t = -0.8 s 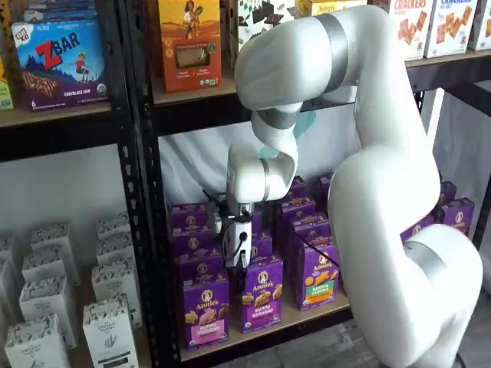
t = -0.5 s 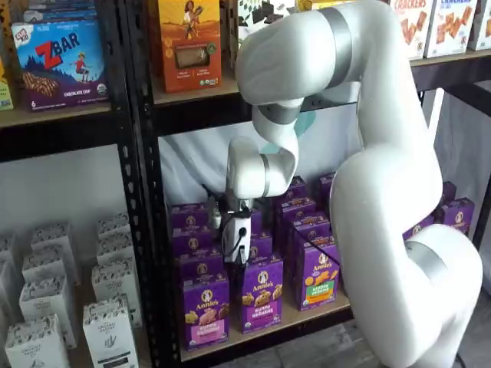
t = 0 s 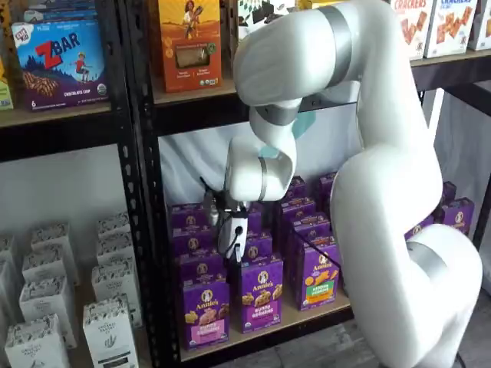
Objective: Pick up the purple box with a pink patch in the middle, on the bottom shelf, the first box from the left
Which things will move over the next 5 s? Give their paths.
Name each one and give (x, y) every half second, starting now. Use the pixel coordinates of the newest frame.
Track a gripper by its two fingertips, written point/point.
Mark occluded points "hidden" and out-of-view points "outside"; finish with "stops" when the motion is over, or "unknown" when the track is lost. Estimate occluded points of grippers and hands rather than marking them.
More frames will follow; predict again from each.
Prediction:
robot gripper: (235, 283)/(229, 265) (229, 286)/(224, 267) (225, 291)/(220, 272) (223, 301)/(218, 282) (222, 307)/(217, 289) (221, 310)/(216, 294) (220, 312)/(216, 299) (219, 312)/(216, 303) stops

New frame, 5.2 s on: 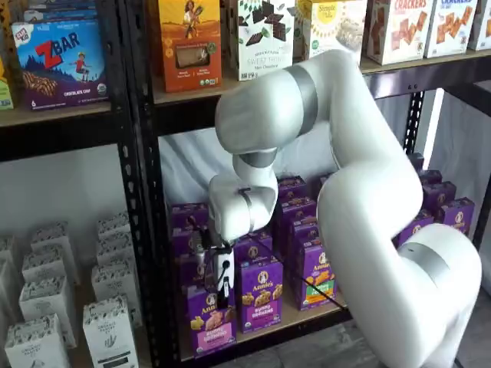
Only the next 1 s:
purple box with pink patch: (212, 319) (220, 314) (228, 309)
robot gripper: (222, 309)/(220, 301) (232, 304)/(229, 297) (241, 297)/(238, 289)

